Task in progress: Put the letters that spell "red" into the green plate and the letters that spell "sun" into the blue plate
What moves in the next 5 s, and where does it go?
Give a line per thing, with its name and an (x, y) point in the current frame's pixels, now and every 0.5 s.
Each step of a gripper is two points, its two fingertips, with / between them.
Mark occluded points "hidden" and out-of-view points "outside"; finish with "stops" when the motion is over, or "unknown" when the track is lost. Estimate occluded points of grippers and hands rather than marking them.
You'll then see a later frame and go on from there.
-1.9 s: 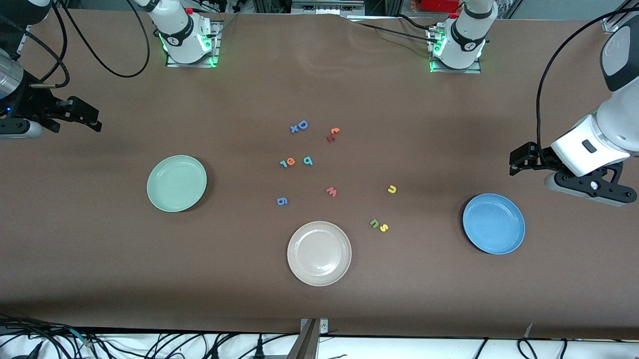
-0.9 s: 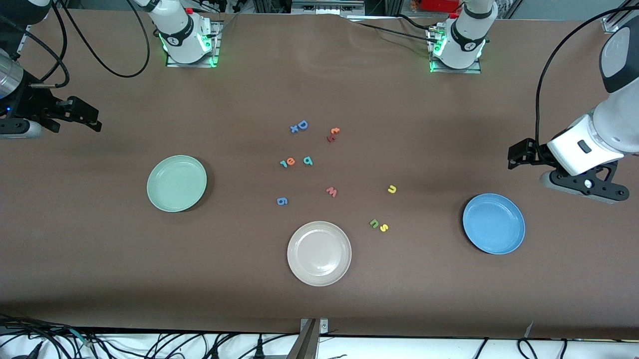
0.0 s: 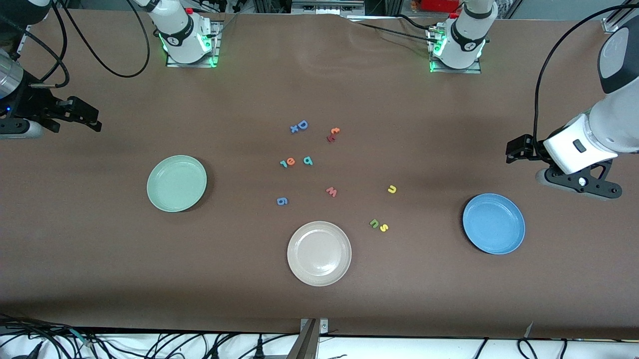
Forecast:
robot's left gripper: (510, 158)/(549, 168) (509, 158)/(549, 168) (509, 158)/(548, 168) (507, 158)/(546, 167) (507, 158)/(546, 167) (507, 158)/(546, 167) (507, 158)/(546, 167) (507, 158)/(546, 167) (505, 157)/(544, 167) (505, 157)/(544, 167) (494, 151)/(532, 162)
robot's right gripper: (60, 129)/(98, 128) (60, 129)/(98, 128) (61, 127)/(99, 127) (61, 127)/(99, 126) (62, 126)/(100, 125) (62, 126)/(100, 125) (62, 126)/(100, 125) (62, 126)/(100, 125) (63, 123)/(101, 122) (67, 122)/(105, 121) (134, 126)/(168, 120)

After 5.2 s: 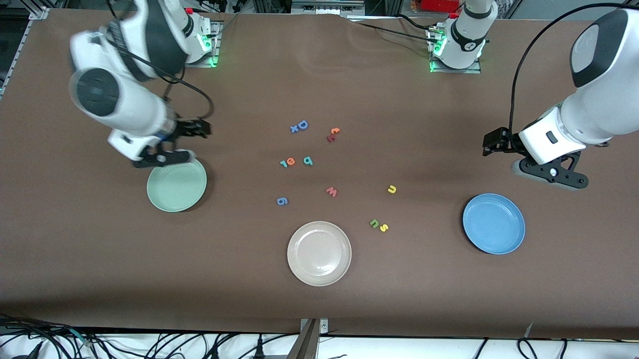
robot's left gripper: (487, 151)/(523, 161) (459, 158)/(492, 165) (416, 164)/(446, 168) (393, 173)/(419, 180) (388, 181)/(411, 189) (384, 182)/(405, 190) (386, 183)/(402, 189) (386, 184)/(400, 189) (388, 186)/(399, 190) (391, 188)/(398, 191) (429, 207)/(436, 210)
robot's right gripper: (166, 138)/(199, 134) (229, 145)/(258, 153) (271, 152)/(287, 171) (286, 157)/(296, 171) (290, 156)/(300, 169) (289, 157)/(299, 170) (288, 159)/(296, 170) (287, 163)/(291, 169) (236, 169)/(242, 175) (182, 169)/(189, 174) (172, 169)/(180, 173)

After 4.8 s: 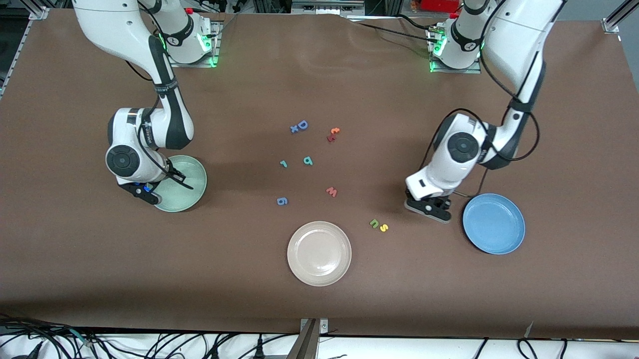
robot's left gripper: (416, 204)/(423, 207) (460, 212)/(468, 215) (483, 212)/(493, 216) (475, 207)/(500, 218) (425, 205)/(452, 213) (390, 210)/(416, 208) (373, 219)/(394, 205) (365, 223)/(382, 205) (372, 225)/(388, 207) (371, 230)/(387, 212) (368, 233)/(384, 216)
robot's right gripper: (168, 169)/(175, 174) (171, 167)/(191, 178) (216, 165)/(242, 173) (269, 160)/(292, 171) (279, 161)/(295, 169) (283, 164)/(291, 168) (272, 168)/(279, 171) (204, 173)/(213, 175) (175, 176)/(184, 178) (188, 175)/(198, 177) (185, 170)/(211, 176)

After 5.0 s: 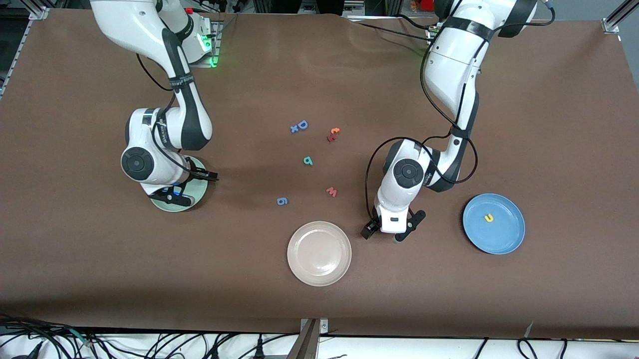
teal letter d: (308, 161) (308, 161) hidden hidden hidden hidden hidden hidden hidden hidden (183, 195)
robot's left gripper: (368, 233)/(384, 216) (368, 233)/(384, 216) (365, 231)/(381, 215) (365, 229)/(379, 215) (366, 228)/(376, 218) (367, 227)/(372, 221) (373, 224)/(379, 219) (397, 222)/(404, 217) (448, 225)/(457, 225) (476, 223)/(485, 225) (482, 221)/(496, 229)
robot's right gripper: (185, 169)/(211, 176) (249, 159)/(269, 174) (295, 154)/(309, 174) (304, 153)/(317, 171) (305, 155)/(316, 170) (308, 159)/(314, 166) (285, 164)/(291, 171) (225, 168)/(234, 173) (174, 178)/(184, 181) (174, 187)/(184, 190) (168, 183)/(194, 191)

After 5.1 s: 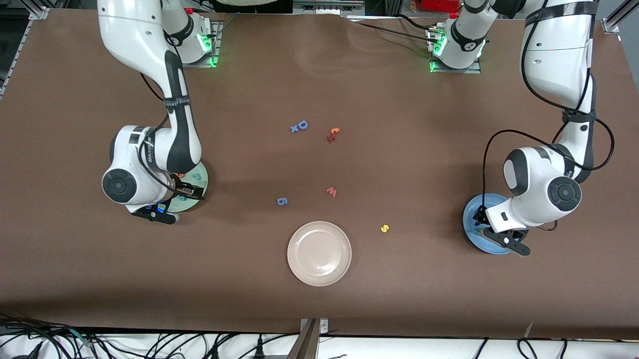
robot's left gripper: (479, 221)/(497, 229) (435, 219)/(461, 221) (390, 215)/(417, 214) (372, 216)/(396, 227) (372, 216)/(388, 226) (382, 219)/(398, 229) (384, 221)/(397, 229) (382, 220)/(395, 229) (381, 222)/(392, 230) stops
robot's right gripper: (169, 182)/(196, 189) (157, 158)/(188, 163) (118, 142)/(155, 144) (73, 137)/(111, 139) (46, 119)/(86, 118) (50, 119)/(89, 117) (42, 121)/(81, 121) (46, 121)/(85, 120) (46, 120)/(85, 120) (44, 125)/(83, 125) (44, 126)/(84, 126)

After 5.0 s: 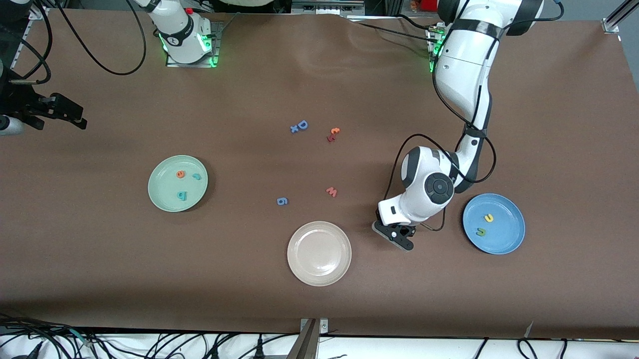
robot's left gripper: (384, 225)/(389, 228) (415, 237)/(420, 241) (464, 239)/(469, 243) (486, 235)/(491, 240) (482, 225)/(500, 242) (498, 193)/(528, 209) (501, 148)/(537, 158) (497, 146)/(534, 153) stops

